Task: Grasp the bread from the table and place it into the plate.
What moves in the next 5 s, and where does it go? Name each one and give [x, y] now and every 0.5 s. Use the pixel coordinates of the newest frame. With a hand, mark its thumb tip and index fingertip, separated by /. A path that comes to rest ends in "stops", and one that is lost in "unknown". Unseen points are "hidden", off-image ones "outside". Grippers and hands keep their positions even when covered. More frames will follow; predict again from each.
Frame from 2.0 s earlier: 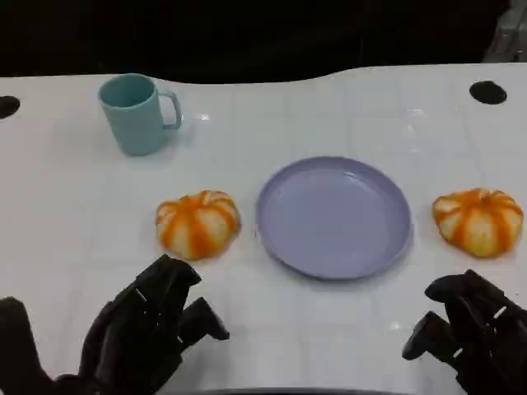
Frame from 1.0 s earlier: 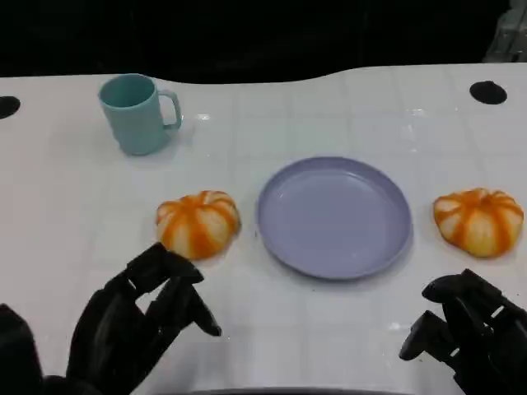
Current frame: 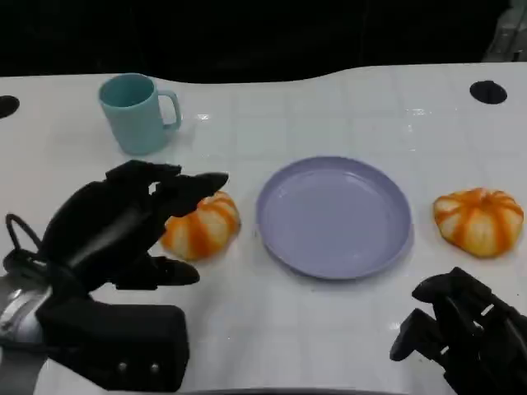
orange-striped bread bun: [198, 225] [198, 225] [198, 225] [198, 225] [198, 225] [200, 225] [202, 228] [206, 224] [216, 190] [249, 151] [308, 153]
left robot hand: [196, 276]/[226, 178] [199, 268]/[236, 170] [197, 265]/[235, 176] [194, 267]/[226, 185] [193, 268]/[220, 193] [196, 264]/[223, 194] [197, 261]/[225, 197] [200, 252]/[223, 199] [210, 220]/[226, 171] [238, 183]/[258, 132] [289, 183]/[319, 132]
right robot hand: [394, 357]/[415, 295] [394, 359]/[414, 296] [394, 361]/[416, 298] [396, 365]/[418, 300] [399, 369]/[420, 304] [404, 373]/[427, 308] [405, 375]/[428, 310] [405, 376]/[428, 310] [406, 378]/[429, 311] [403, 378]/[427, 311] [399, 379]/[423, 312]

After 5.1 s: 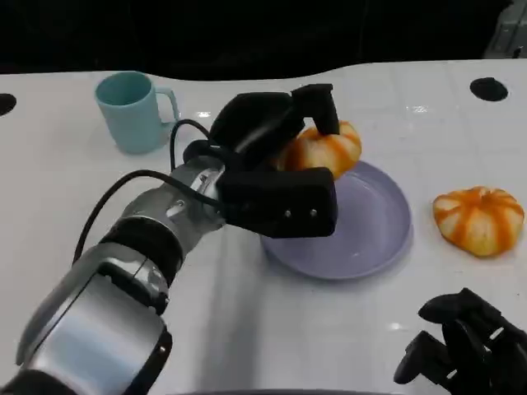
orange-striped bread bun: [319, 154] [347, 181] [342, 198] [337, 215] [337, 229] [338, 239] stops
left robot hand: [300, 183]/[331, 132] [327, 209]/[362, 165] [324, 219]/[363, 167] [321, 228]/[364, 169] [317, 214]/[357, 153] [314, 193]/[343, 132] [309, 193]/[312, 135] [278, 242]/[258, 186] [251, 297]/[221, 239] [239, 329]/[204, 272] [230, 338]/[195, 282]
right robot hand: [399, 379]/[422, 313] [394, 380]/[417, 313] [393, 381]/[417, 314] [393, 382]/[417, 315] [394, 380]/[419, 314] [396, 377]/[420, 311] [396, 375]/[419, 309] [395, 372]/[419, 306] [395, 371]/[419, 304] [397, 370]/[420, 304] [400, 368]/[423, 302]

